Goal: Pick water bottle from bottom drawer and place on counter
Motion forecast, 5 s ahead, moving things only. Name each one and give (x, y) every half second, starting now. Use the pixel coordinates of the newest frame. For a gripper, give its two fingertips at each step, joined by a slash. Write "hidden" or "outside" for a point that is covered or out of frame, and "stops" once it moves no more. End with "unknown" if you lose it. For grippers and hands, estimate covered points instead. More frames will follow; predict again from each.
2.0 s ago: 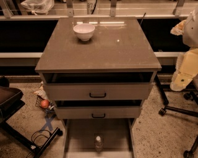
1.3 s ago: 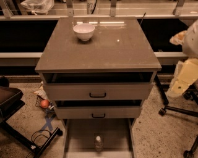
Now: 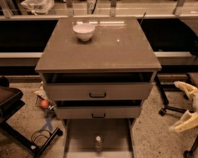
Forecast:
robot gripper with yellow fingers: (174, 83)/(169, 129) (174, 83)/(169, 130) (168, 88)/(163, 134) (156, 100)/(149, 141) (143, 112)/(135, 148) (139, 115)/(131, 150) (133, 118)/(124, 151) (120, 124)/(111, 154) (110, 128)/(102, 157) (105, 129)/(98, 157) (101, 131)/(95, 154)

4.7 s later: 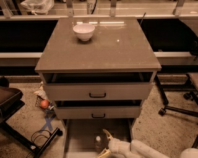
robot gripper with yellow fingers: (103, 130)/(96, 157) (100, 132)/(95, 153) (96, 135)/(93, 147) (94, 136)/(92, 144) (94, 136)/(92, 144) (94, 136)/(92, 144) (94, 136)/(92, 144) (94, 136)/(92, 144) (94, 136)/(92, 144) (94, 136)/(92, 144) (94, 135)/(91, 147)

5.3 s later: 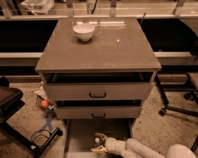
clear plastic water bottle: (98, 145) (99, 145) (99, 144) (98, 143) (97, 139) (97, 132) (97, 126) (98, 124) (98, 122) (95, 114) (93, 106)
robot gripper with yellow fingers: (95, 134)/(91, 150) (98, 130)/(93, 155) (95, 132)/(91, 151) (93, 134)/(90, 145) (92, 131)/(89, 139) (92, 122)/(89, 129) (93, 115)/(89, 122) (93, 112)/(89, 120) (93, 110)/(89, 117) (90, 101)/(86, 109) (88, 92)/(82, 100)

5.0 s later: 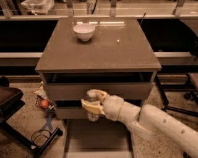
clear plastic water bottle: (93, 106) (92, 89) (91, 71) (92, 55) (93, 33) (102, 18) (113, 14) (120, 16) (123, 19) (124, 26) (127, 32)
robot gripper with yellow fingers: (88, 92)/(82, 100) (87, 73)/(79, 81) (86, 54)/(76, 61) (87, 37)/(76, 44) (91, 14)/(79, 20) (101, 0)/(89, 2) (113, 0)/(103, 0) (119, 1)/(109, 2) (123, 4)/(113, 7) (124, 11)/(114, 15) (127, 17)/(117, 21)

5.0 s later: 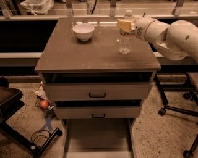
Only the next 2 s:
clear plastic water bottle: (127, 32) (124, 36) stops
robot gripper with yellow fingers: (127, 17)/(117, 21) (125, 21)/(115, 25) (124, 23)/(114, 27) (124, 23)/(113, 28) (124, 23)/(111, 28)

